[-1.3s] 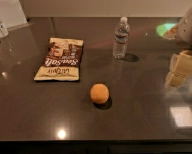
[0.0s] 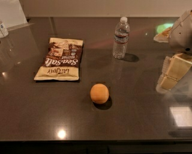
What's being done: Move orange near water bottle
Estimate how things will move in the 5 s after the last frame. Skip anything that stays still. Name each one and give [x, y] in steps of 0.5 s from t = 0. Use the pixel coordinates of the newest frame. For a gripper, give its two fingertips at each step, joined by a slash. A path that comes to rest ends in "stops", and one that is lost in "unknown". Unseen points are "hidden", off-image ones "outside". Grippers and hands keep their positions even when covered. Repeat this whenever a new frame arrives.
orange: [100, 94] [100, 94] [100, 94] [100, 94] [100, 94] [100, 94] [100, 94] [109, 83] [117, 70] [123, 62] [126, 60]
robot gripper: [154, 39]/[160, 92] [137, 48]/[143, 101] [120, 57]/[126, 110] [106, 65]/[111, 118] [101, 69]/[105, 120] [96, 80]/[99, 111] [96, 84]/[97, 104] [104, 74]/[105, 92] [114, 63]/[113, 78] [120, 56]/[118, 69] [123, 54]/[121, 65]

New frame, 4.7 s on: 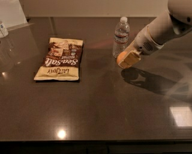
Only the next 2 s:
orange: [124, 60] [126, 60] [128, 59] [129, 59] [130, 59]
robot gripper: [121, 54]/[120, 66] [123, 54]/[121, 65] [125, 54]/[123, 64] [126, 54]/[124, 63] [127, 55]/[125, 64]

